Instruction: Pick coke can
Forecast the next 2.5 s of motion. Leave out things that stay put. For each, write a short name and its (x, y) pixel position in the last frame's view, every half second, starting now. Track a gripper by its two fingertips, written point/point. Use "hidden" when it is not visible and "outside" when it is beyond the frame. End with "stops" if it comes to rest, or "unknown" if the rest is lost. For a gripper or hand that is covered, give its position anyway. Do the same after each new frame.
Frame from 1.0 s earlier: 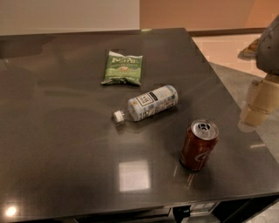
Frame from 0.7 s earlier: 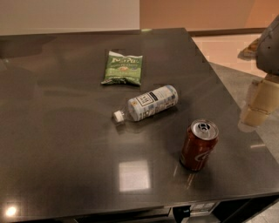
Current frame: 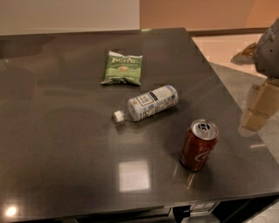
robot gripper: (232, 61)/(245, 133) (219, 73)/(238, 150) (201, 91)/(228, 167) (193, 105)/(218, 171) (191, 113)/(209, 165) (191, 118)/(202, 155)

